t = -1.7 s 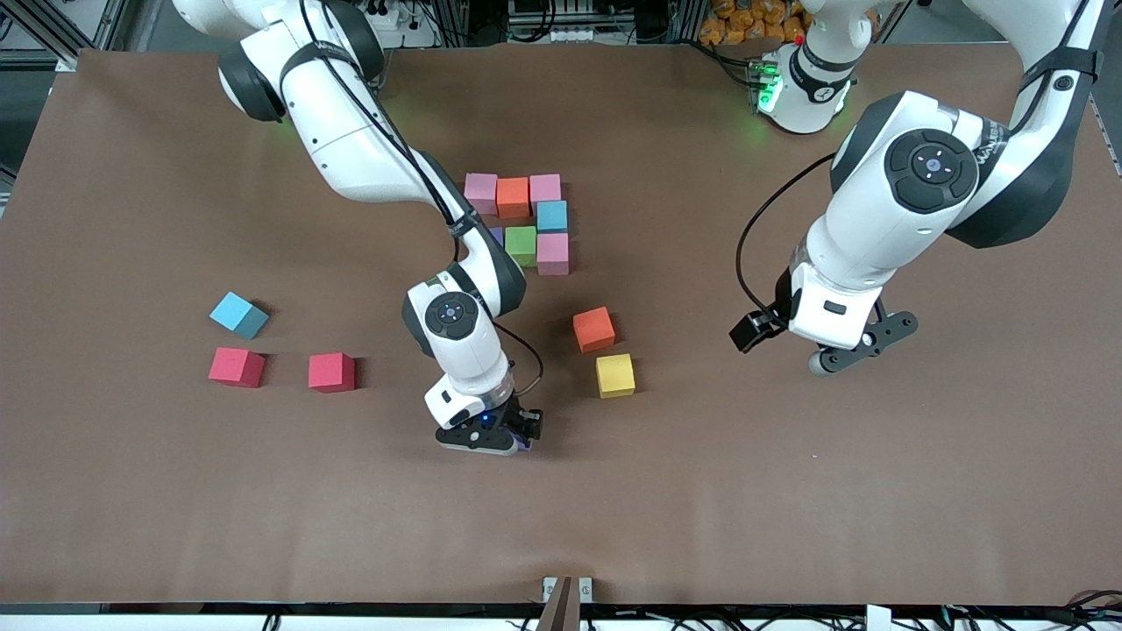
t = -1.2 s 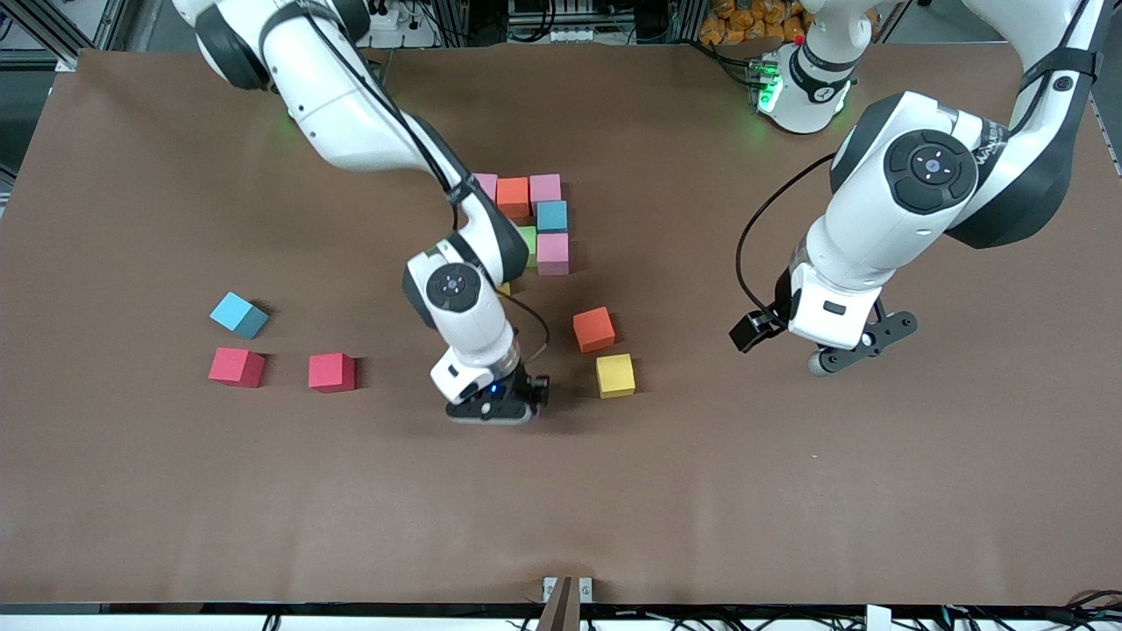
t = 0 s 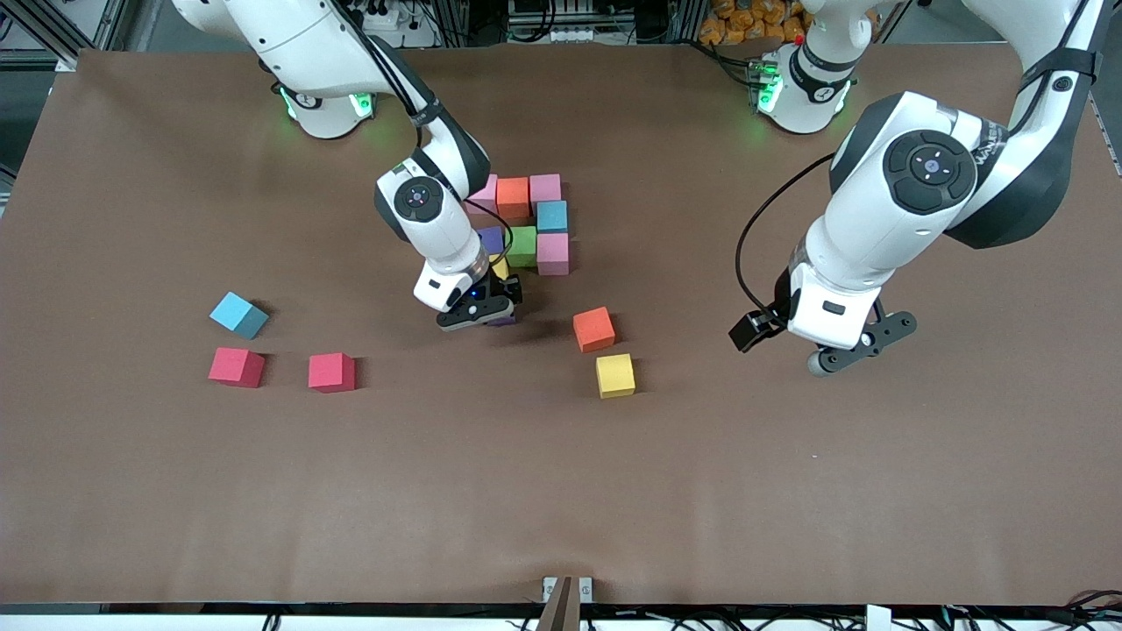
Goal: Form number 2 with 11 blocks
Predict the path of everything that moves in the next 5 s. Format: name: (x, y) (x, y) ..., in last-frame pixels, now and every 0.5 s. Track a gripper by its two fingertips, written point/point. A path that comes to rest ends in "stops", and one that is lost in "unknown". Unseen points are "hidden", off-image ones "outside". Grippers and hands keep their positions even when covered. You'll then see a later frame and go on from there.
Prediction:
red block: (331, 372) (331, 372) (331, 372) (331, 372) (331, 372) (331, 372) (331, 372) (331, 372) (331, 372) (339, 372) (407, 354)
robot's left gripper: (743, 347)/(795, 321) (743, 347)/(795, 321) (743, 347)/(795, 321) (709, 341)/(763, 320) (622, 337)/(674, 327) (591, 333)/(638, 326) (571, 329)/(615, 317) (566, 335)/(610, 323) (570, 331)/(613, 319) (576, 332)/(605, 325) (571, 338)/(593, 321)
robot's right gripper: (486, 320)/(510, 313) (486, 320)/(510, 313) (473, 321)/(515, 308) (429, 342)/(475, 334) (352, 349)/(399, 340) (310, 380)/(357, 365) (304, 388)/(350, 374) (300, 386)/(346, 376) (305, 385)/(347, 377) (317, 386)/(347, 380) (389, 370)/(415, 361)

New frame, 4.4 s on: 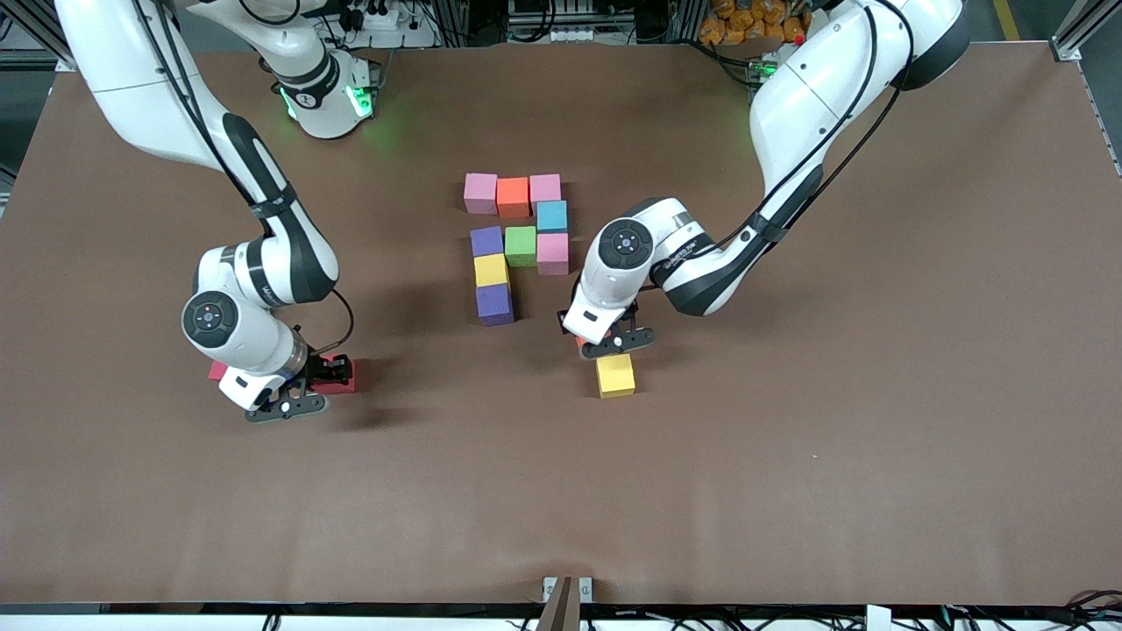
orange block: (593, 335) (586, 335) (562, 329) (553, 328) (542, 319) (535, 311) (528, 307) stops
red block: (331, 373) (401, 356) (458, 335) (451, 342) (396, 361) (367, 368) (368, 365) (370, 365) (371, 364) (371, 363) (390, 358)
robot's left gripper: (576, 332)/(605, 325) (572, 338)/(595, 322) (554, 335)/(566, 311) (547, 335)/(554, 308) (536, 330)/(538, 302) (530, 322)/(528, 295) (525, 319)/(523, 293) (525, 321)/(523, 295) (522, 322)/(521, 296) stops
robot's right gripper: (314, 386)/(344, 381) (383, 371)/(410, 363) (439, 354)/(466, 345) (453, 351)/(480, 341) (376, 376)/(404, 370) (346, 382)/(374, 375) (351, 379)/(378, 372) stops

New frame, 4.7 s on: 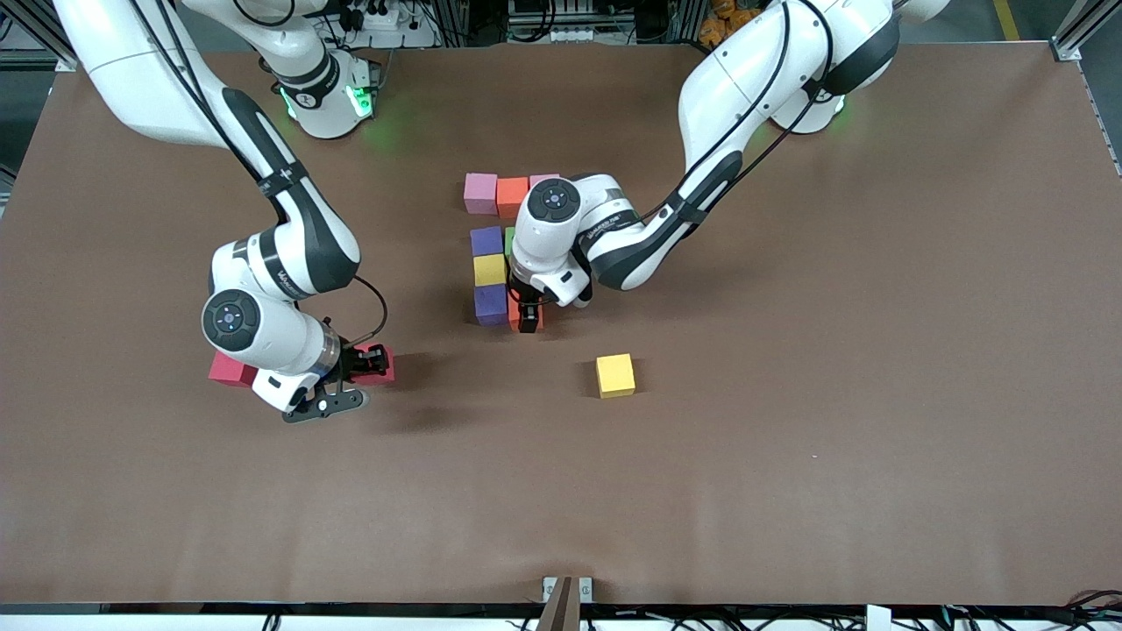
red block: (372, 363) (405, 354) (432, 347) (461, 339) (501, 328) (541, 317) hidden (601, 286) (598, 283) (582, 292) (561, 305)
robot's left gripper: (523, 327)/(521, 290) (520, 333)/(517, 295) (518, 328)/(516, 291) (524, 317)/(522, 277) (582, 323)/(587, 278) (626, 342)/(653, 306) (710, 386)/(761, 372) (802, 412)/(864, 413) (866, 404)/(933, 409) (902, 372)/(966, 379) (960, 342)/(1025, 345)
robot's right gripper: (354, 377)/(382, 371) (372, 372)/(400, 366) (426, 351)/(454, 349) (418, 357)/(447, 356) (429, 354)/(457, 354) (524, 327)/(552, 323) (569, 315)/(596, 307) (600, 299)/(620, 279) (613, 286)/(618, 260) (597, 299)/(594, 274) (575, 316)/(569, 291)

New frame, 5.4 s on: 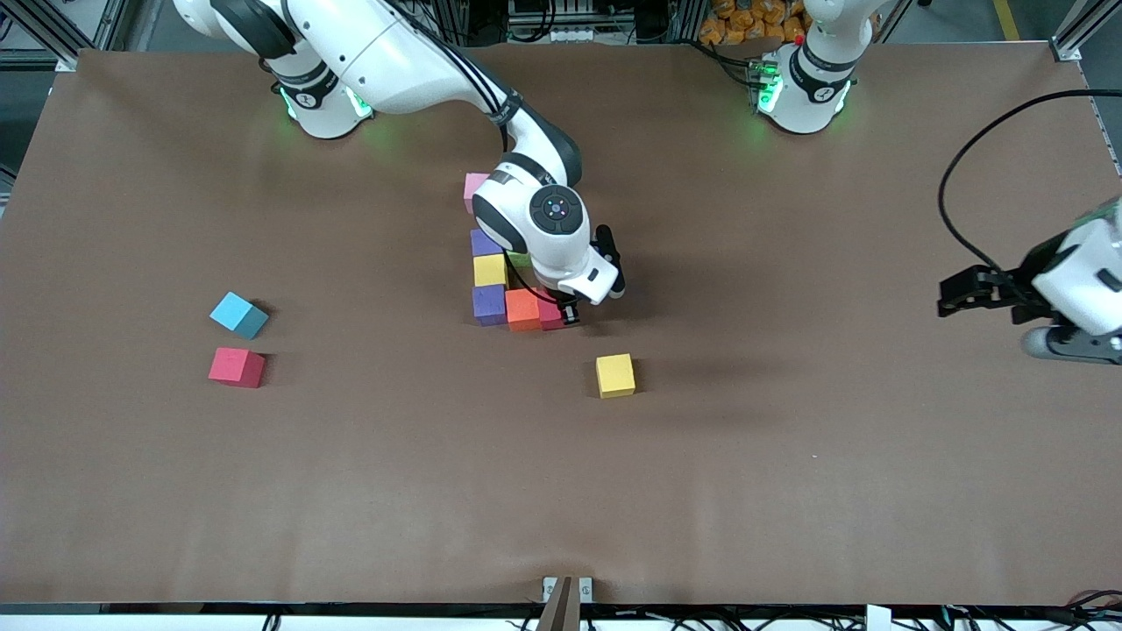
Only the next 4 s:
robot's left gripper: (944, 311)/(1012, 317) (944, 309)/(1017, 308) (944, 301)/(1020, 299) (930, 275)/(1007, 275) stops
robot's right gripper: (568, 317)/(562, 293) (564, 317)/(558, 293) (566, 324)/(557, 283) (555, 321)/(553, 277) (415, 364)/(435, 313) (224, 375)/(274, 337) (157, 307)/(224, 285) (120, 266)/(191, 253) (99, 253)/(171, 243)

